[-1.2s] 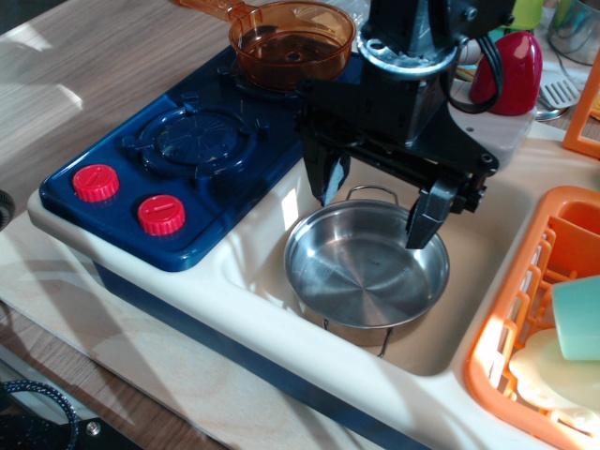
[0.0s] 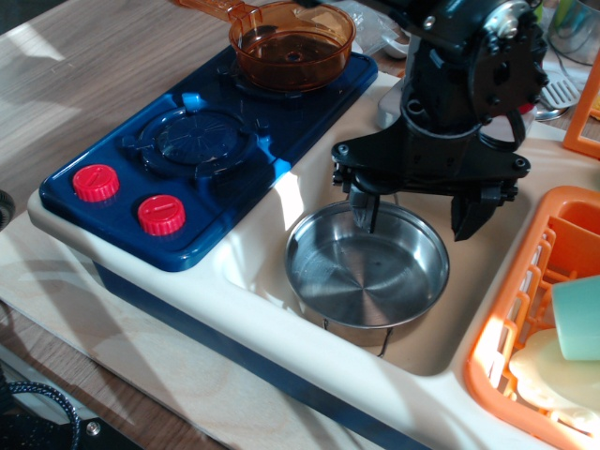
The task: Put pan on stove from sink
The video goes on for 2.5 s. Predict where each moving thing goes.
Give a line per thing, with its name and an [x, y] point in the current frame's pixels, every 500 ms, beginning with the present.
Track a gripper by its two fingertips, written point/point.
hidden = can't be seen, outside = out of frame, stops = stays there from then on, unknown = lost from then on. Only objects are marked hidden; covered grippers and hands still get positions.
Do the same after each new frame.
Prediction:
silver metal pan: [366, 271] [362, 269] [358, 267] [355, 250] [357, 176] [319, 148]
black robot gripper: [370, 233]/[457, 241] [385, 249]/[451, 254] [400, 264]/[444, 268] [414, 262]/[440, 265] [427, 191]/[449, 198] [390, 175]/[411, 185]

